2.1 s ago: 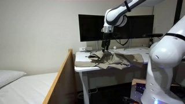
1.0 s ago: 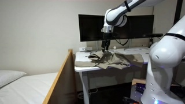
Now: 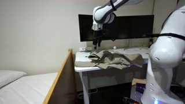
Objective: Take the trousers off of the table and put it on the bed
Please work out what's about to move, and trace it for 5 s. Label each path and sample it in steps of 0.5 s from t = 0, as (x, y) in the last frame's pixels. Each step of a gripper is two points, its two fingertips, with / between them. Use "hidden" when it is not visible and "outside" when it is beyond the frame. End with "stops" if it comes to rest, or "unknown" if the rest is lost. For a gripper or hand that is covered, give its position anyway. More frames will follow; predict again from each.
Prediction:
khaki trousers: (110, 60) (110, 60) (110, 60) (110, 60) (110, 60) (111, 61) (110, 61) (109, 61) (104, 61) (97, 63) (94, 64)
gripper: (99, 47)/(96, 49) (93, 51)/(88, 54) (94, 53)/(87, 57) (97, 53)/(90, 57) (101, 53)/(93, 57) (104, 53)/(97, 58) (104, 55)/(100, 58) (101, 57)/(100, 57) (93, 57)/(92, 57) (84, 54)/(83, 54) (82, 53)/(81, 53)

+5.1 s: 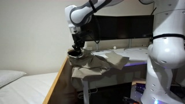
khaki trousers: (94, 64) (89, 65) (86, 65) (84, 64) (82, 64) (69, 62) (57, 58) (52, 49) (56, 41) (68, 37) (75, 37)
gripper: (82, 53)/(81, 53) (77, 51)/(76, 51) (72, 51)/(71, 51) (72, 51)/(71, 51) (66, 50)/(65, 51) (53, 44)/(52, 45) (40, 31)/(39, 32) (33, 18)/(32, 20) outside outside outside

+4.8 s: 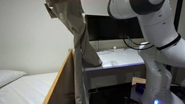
khaki trousers: (77, 36) (71, 38) (58, 41) (55, 47) (53, 53) (51, 59) (49, 61) (47, 62) (46, 64) (54, 78) (62, 79)
gripper: outside outside outside (37, 10)/(36, 11) (36, 27)/(36, 28) (33, 33)/(34, 34) (20, 31)/(20, 32) (14, 36)/(14, 37) (11, 42)/(11, 43) (8, 43)/(7, 45) (10, 39)/(9, 43)

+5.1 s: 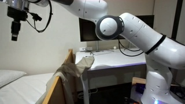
gripper: (15, 37)/(14, 41) (38, 30)/(37, 35) (55, 30)/(51, 34) (61, 30)/(54, 33) (61, 32)/(51, 34) (60, 32)/(47, 33) (58, 31)/(44, 33) (62, 35)/(49, 38) (70, 27)/(58, 30) (82, 9)/(70, 14) (85, 7)/(73, 11)

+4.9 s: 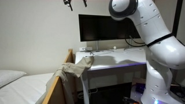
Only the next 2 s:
gripper: (86, 7)/(73, 11) (82, 7)/(68, 9) (77, 16)/(64, 20) (72, 26)/(61, 31) (66, 34)/(56, 36)

